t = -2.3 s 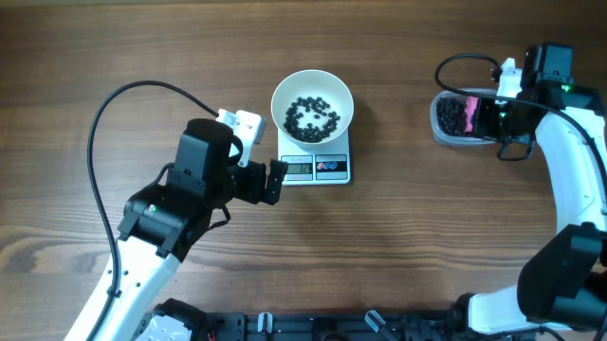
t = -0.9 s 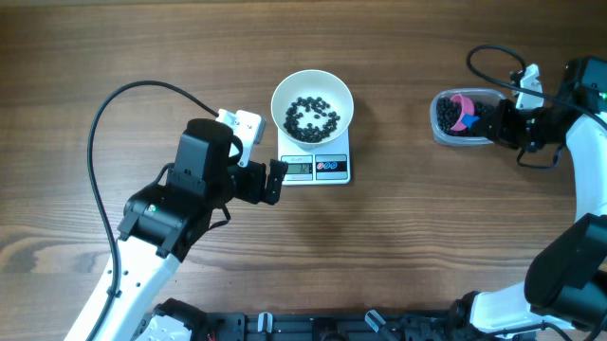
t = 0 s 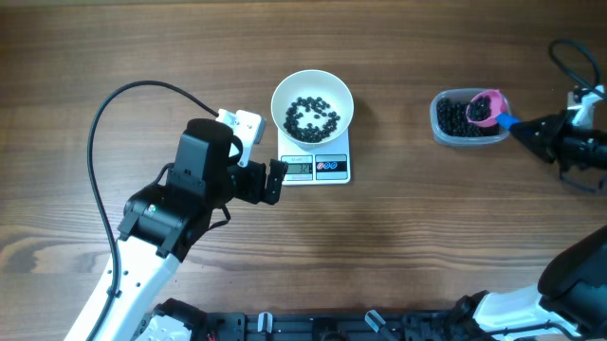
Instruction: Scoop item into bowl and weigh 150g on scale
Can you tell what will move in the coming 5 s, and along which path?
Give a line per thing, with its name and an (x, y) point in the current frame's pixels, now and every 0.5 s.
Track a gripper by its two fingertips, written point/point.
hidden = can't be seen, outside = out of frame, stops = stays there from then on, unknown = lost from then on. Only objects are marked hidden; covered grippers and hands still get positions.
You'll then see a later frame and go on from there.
pink scoop with blue handle: (490, 110) (490, 97) (397, 99) (336, 99) (326, 88) (326, 80) (336, 73) (360, 64) (411, 61) (487, 104) (482, 105)
robot's right gripper: (513, 128)/(514, 130) (525, 121)/(524, 123) (426, 119)/(426, 120) (353, 120)/(354, 120) (349, 108)/(351, 106) (342, 105)/(345, 103) (347, 97)/(350, 96) (373, 80)/(374, 80) (465, 69)/(468, 69) (488, 128)/(492, 128) (490, 125)/(493, 125)

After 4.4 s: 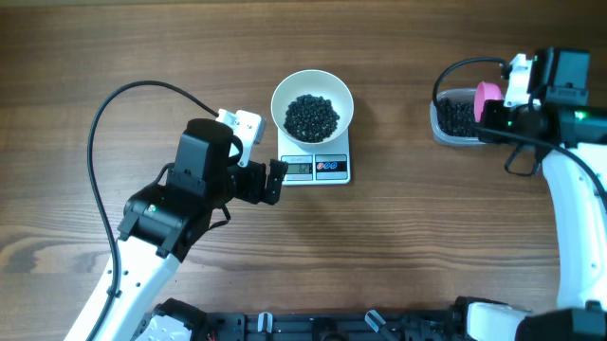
pink scoop with blue handle: (488, 103) (483, 105) (477, 107) (470, 113) (468, 116) (465, 118) (467, 116) (476, 109) (479, 98) (443, 80) (345, 90)
robot's right gripper: (490, 122)/(493, 123) (492, 122)/(496, 122) (475, 134)/(478, 134) (468, 141)/(471, 141) (473, 140)/(475, 140) (472, 139)/(474, 139) (479, 141)/(482, 141) (487, 135)/(489, 136) (498, 128)/(499, 129) (474, 105)/(474, 106) (362, 117)/(363, 117)

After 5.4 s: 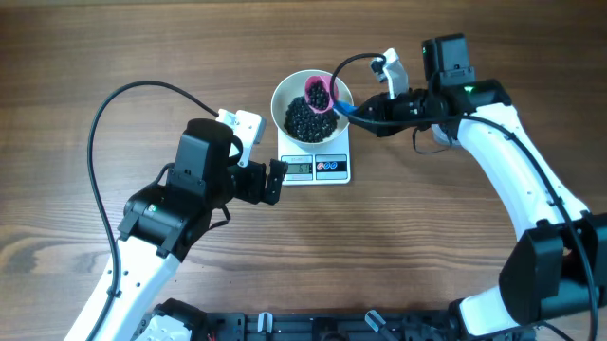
pink scoop with blue handle: (324, 97) (325, 88) (325, 81) (323, 76) (392, 50) (472, 78) (482, 114) (469, 118) (465, 119) stops
robot's right gripper: (351, 117)/(353, 117) (355, 109)/(357, 107) (352, 110)/(354, 108) (358, 105)/(360, 103) (351, 98)/(354, 97) (512, 124)/(515, 123) (490, 138)/(493, 138) (476, 137)/(479, 137) (467, 140)/(469, 140) stops

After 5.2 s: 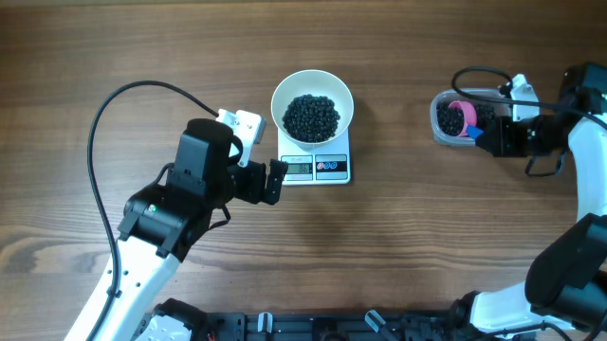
pink scoop with blue handle: (465, 121) (461, 121) (462, 120) (465, 120) (473, 118) (454, 109) (387, 92) (340, 84) (325, 89) (318, 88) (322, 85)
robot's right gripper: (478, 141)/(481, 141) (472, 142)/(474, 142) (476, 140)/(478, 141) (475, 140)/(477, 140) (489, 139)/(490, 140) (496, 135)/(497, 136) (439, 111)/(439, 112) (350, 115)/(351, 115) (347, 115)/(349, 115) (345, 112)/(347, 111) (353, 109)/(355, 107)

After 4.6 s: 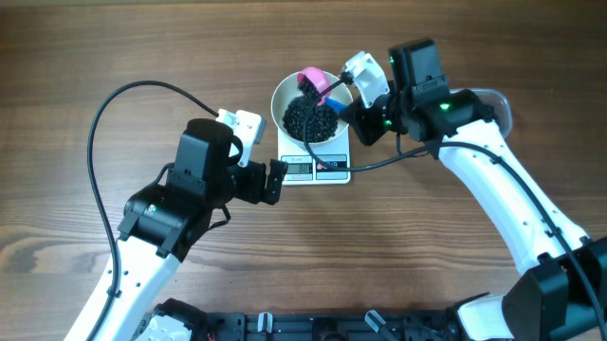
pink scoop with blue handle: (318, 88) (322, 84) (318, 84) (414, 79) (479, 89) (476, 113) (474, 112) (483, 106) (467, 113) (458, 118) (459, 122)
robot's right gripper: (343, 114)/(345, 112) (353, 109)/(356, 107) (344, 110)/(346, 108) (391, 86)/(394, 85) (500, 126)/(503, 125) (486, 139)/(489, 138) (485, 135)/(488, 134) (494, 131)/(497, 131) (472, 136)/(475, 136) (463, 145)/(465, 144) (467, 144)/(469, 144)

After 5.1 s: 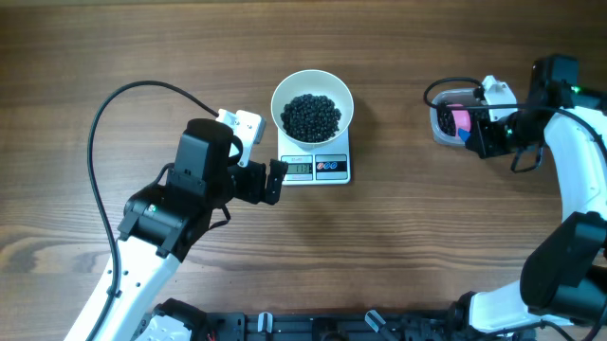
pink scoop with blue handle: (460, 122) (460, 123) (462, 121) (465, 120) (469, 118) (485, 112) (470, 79) (346, 81) (322, 95) stops
robot's right gripper: (468, 144)/(471, 144) (467, 144)/(470, 144) (478, 144)/(480, 144) (475, 142)/(477, 142) (486, 141)/(488, 141) (502, 139)/(504, 139) (487, 113)/(488, 114) (374, 107)/(375, 107) (350, 116)/(351, 115) (358, 113)/(360, 112) (354, 118)/(356, 117)

